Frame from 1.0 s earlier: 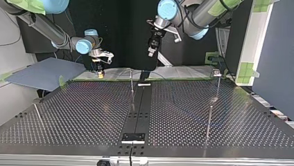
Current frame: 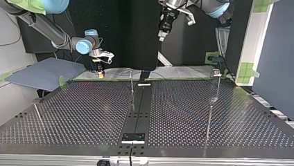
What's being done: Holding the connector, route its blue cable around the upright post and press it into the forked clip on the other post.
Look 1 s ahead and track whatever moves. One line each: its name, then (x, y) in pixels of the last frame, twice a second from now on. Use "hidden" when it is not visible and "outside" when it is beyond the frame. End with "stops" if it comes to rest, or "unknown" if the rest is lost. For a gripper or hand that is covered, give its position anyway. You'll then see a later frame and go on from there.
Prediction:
robot's right gripper: (101, 75) (101, 75) (94, 79)

